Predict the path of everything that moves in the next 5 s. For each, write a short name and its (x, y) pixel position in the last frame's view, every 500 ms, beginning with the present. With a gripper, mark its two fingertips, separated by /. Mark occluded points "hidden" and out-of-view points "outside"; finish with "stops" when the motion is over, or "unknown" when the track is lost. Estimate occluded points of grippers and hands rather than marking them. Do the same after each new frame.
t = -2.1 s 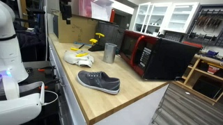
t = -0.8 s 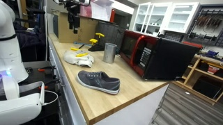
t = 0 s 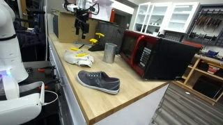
gripper: (84, 39)/(78, 35) (86, 41)/(80, 37) (88, 43)/(82, 40) (87, 45)/(80, 42) (87, 46)/(80, 43) (85, 49)/(79, 46) (84, 49)/(77, 47) (85, 52)/(78, 50) (85, 56)/(78, 54) (86, 56)/(80, 54) (85, 57)/(80, 55)

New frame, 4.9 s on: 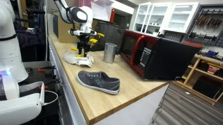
yellow T-handle hex key: (80, 54) (80, 53) (81, 53) (85, 47) (92, 43) (100, 39) (109, 31) (116, 26) (119, 27) (119, 32) (118, 35)
gripper: (85, 57)/(80, 55) (83, 56)/(81, 56) (83, 55)/(82, 54) (88, 48)/(86, 48) (96, 43)/(94, 43) (104, 37)/(102, 38) (112, 29)/(111, 30) (118, 23)/(116, 25) (121, 23)/(120, 25) (120, 27)/(119, 30) (120, 30)/(119, 32)

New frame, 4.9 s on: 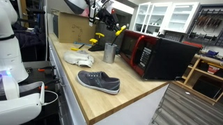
yellow T-handle hex key: (118, 35) (116, 36) (115, 38) (113, 43) (112, 47) stops
gripper: (120, 30)/(119, 32) (117, 31)/(116, 33) (117, 30)/(116, 33) (116, 35)/(115, 38) (115, 39)/(113, 41) (113, 39)/(112, 42) (113, 37)/(108, 44) (108, 38)/(100, 43) (101, 44)/(92, 44) (96, 35)/(88, 33) (101, 31)/(92, 29)

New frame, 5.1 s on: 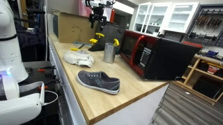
yellow T-handle hex key: (114, 47) (114, 47) (114, 47) (114, 47) (114, 47) (114, 47) (113, 47) (113, 47) (113, 47) (114, 46) (115, 42)
gripper: (101, 31)/(93, 29) (103, 32)/(94, 30) (107, 33)/(97, 31) (114, 31)/(103, 30) (116, 33)/(106, 32) (120, 37)/(109, 35) (120, 41)/(110, 38) (118, 43)/(112, 41) (117, 43)/(114, 42) (118, 41)/(115, 40) (120, 31)/(117, 31)

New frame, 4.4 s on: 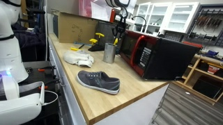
yellow T-handle hex key: (114, 46) (114, 43) (115, 40) (113, 41) (111, 44) stops
gripper: (117, 42)/(115, 41) (120, 33)/(117, 32) (118, 33)/(116, 33) (113, 41)/(111, 41) (112, 41)/(108, 41) (116, 37)/(106, 38) (115, 38)/(104, 38) (116, 37)/(105, 37) (117, 37)/(106, 37) (115, 39)/(105, 38) (115, 40)/(105, 38)

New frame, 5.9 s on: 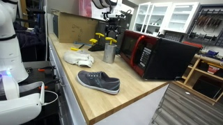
gripper: (115, 39)/(107, 38) (116, 42)/(109, 41) (115, 43)/(109, 42) (114, 42)/(108, 41) (111, 43)/(109, 43) (111, 43)/(109, 42) (113, 42)/(107, 41) (114, 43)/(111, 42) (113, 43)/(111, 43) (115, 43)/(109, 42) (113, 44)/(110, 43)

